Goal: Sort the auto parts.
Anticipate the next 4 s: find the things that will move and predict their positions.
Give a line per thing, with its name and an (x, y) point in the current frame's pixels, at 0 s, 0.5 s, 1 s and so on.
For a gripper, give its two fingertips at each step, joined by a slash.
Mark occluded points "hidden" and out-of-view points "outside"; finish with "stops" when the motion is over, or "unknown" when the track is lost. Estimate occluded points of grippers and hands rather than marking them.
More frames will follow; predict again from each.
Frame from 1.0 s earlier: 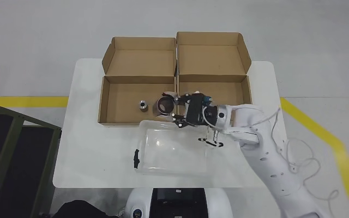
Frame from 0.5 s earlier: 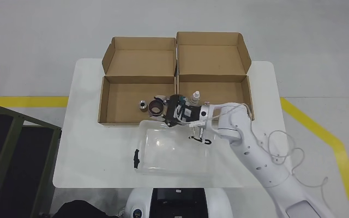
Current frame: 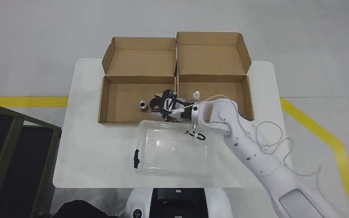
robot's right gripper: (151, 113)/(156, 98) (151, 109)/(156, 96) (151, 109)/(156, 96) (150, 111)/(158, 92) (146, 112)/(157, 81) (165, 112)/(182, 77) (189, 111)/(210, 79) (222, 109)/(249, 81) (245, 116)/(275, 91)

